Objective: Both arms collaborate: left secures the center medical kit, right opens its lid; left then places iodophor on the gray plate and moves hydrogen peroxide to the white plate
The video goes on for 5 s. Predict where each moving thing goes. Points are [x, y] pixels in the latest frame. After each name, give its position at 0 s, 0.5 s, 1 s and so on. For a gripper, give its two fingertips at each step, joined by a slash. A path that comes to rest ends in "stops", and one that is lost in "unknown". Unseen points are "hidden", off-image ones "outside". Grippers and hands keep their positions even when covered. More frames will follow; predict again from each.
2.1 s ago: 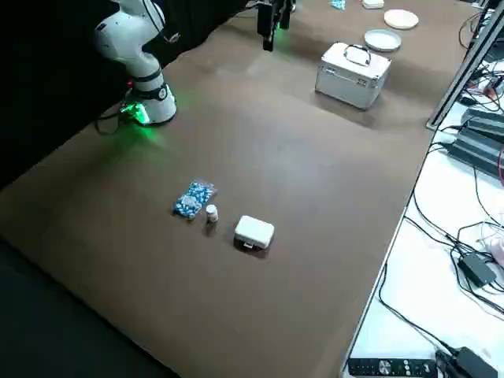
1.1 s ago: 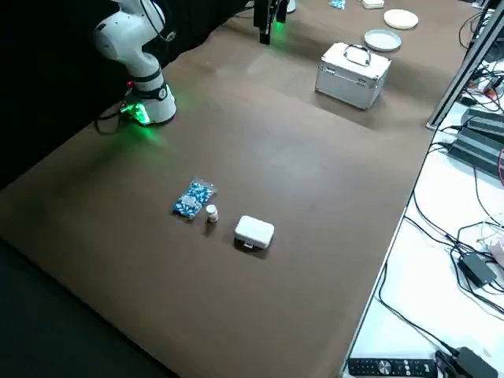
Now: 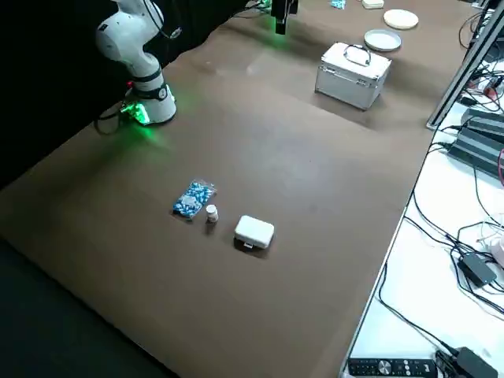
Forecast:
left gripper: [280, 33]/[293, 13] [277, 35]/[291, 16] [284, 39]/[296, 19] [292, 42]/[303, 23] [315, 41]/[324, 22] [339, 39]/[347, 21] [344, 41]/[351, 24] [347, 43]/[354, 26] [349, 44]/[356, 29] [350, 45]/[357, 31] [351, 46]/[357, 36]
right gripper: outside [363, 0]/[377, 8] [363, 9]/[378, 18] [364, 18]/[379, 28] [358, 31]/[375, 40] [351, 43]/[371, 52] [353, 45]/[371, 53] [356, 47]/[370, 53] [359, 48]/[370, 52] stops

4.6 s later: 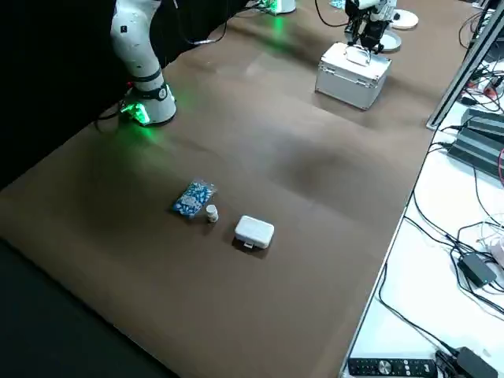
left gripper: [350, 45]/[358, 31] [351, 47]/[357, 37] [352, 49]/[356, 43] [353, 50]/[356, 45] [353, 50]/[356, 46] [354, 50]/[356, 46] [353, 50]/[356, 46] stops

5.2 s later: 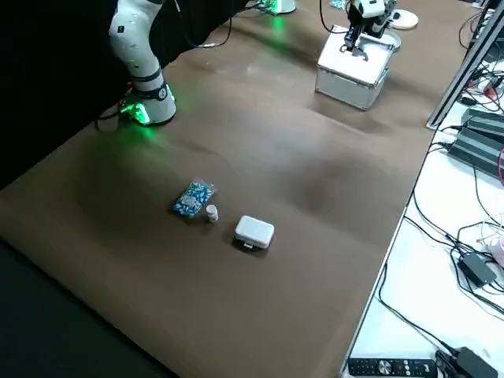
left gripper: [349, 50]/[351, 46] [343, 63]/[345, 60] [337, 77]/[339, 73] [332, 88]/[335, 83] [330, 90]/[336, 80] [327, 92]/[338, 78] [324, 92]/[337, 74] [319, 89]/[333, 69] [313, 86]/[329, 64] [309, 62]/[327, 41] [300, 59]/[319, 39]
right gripper: [361, 49]/[369, 52] [361, 49]/[369, 52] [361, 49]/[369, 52] [361, 49]/[369, 52] [361, 49]/[369, 52] [361, 49]/[369, 52] [360, 48]/[369, 52] [357, 47]/[370, 52] [354, 45]/[370, 52] [342, 41]/[361, 48] [337, 46]/[355, 53]

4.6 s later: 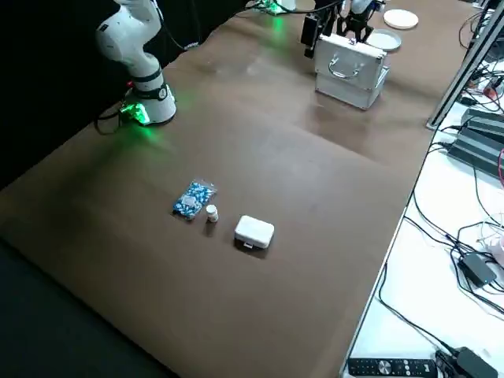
brown iodophor bottle with orange cap: hidden hidden hidden hidden hidden hidden hidden hidden hidden [353, 27] [371, 20]
left gripper: [309, 57]/[326, 36] [298, 60]/[317, 39] [287, 63]/[308, 42] [281, 62]/[303, 42] [278, 59]/[299, 39] [275, 56]/[296, 37] stops
right gripper: [339, 40]/[359, 47] [336, 48]/[355, 55] [332, 56]/[350, 62] [332, 61]/[348, 66] [333, 63]/[347, 68] [334, 66]/[346, 70] [335, 66]/[345, 70] [336, 64]/[346, 67] [341, 51]/[352, 55] [345, 39]/[357, 43] [364, 26]/[375, 29]

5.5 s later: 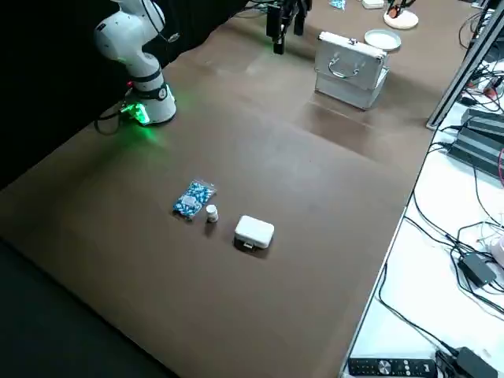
brown iodophor bottle with orange cap: [395, 10] [401, 7] [407, 3] [411, 1] [405, 5] [400, 10] [393, 18] [387, 26] [382, 32] stops
right gripper: [388, 12]/[398, 15] [395, 8]/[404, 10] [401, 3]/[411, 4] [405, 1]/[416, 1] [400, 3]/[410, 5] [394, 6]/[405, 9] [389, 14]/[399, 17] [383, 21]/[393, 24] [378, 27]/[388, 30] [374, 22]/[393, 28] [383, 9]/[399, 14]

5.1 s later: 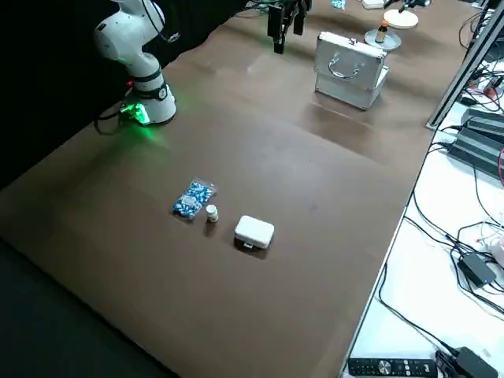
left gripper: [279, 53]/[298, 34] [278, 54]/[298, 35] [278, 54]/[297, 35] [278, 54]/[297, 35] [279, 53]/[298, 34] [280, 53]/[299, 34] [281, 53]/[300, 34] [285, 55]/[304, 36] [287, 60]/[307, 41] [280, 66]/[302, 47] [276, 70]/[298, 50]
right gripper: [384, 7]/[400, 12] [381, 0]/[390, 7] [379, 0]/[385, 8] [377, 1]/[381, 10] [374, 2]/[377, 13] [370, 6]/[374, 17] [368, 11]/[369, 22] [364, 20]/[362, 32] [361, 31]/[356, 44] [361, 40]/[356, 52] [361, 46]/[355, 57]

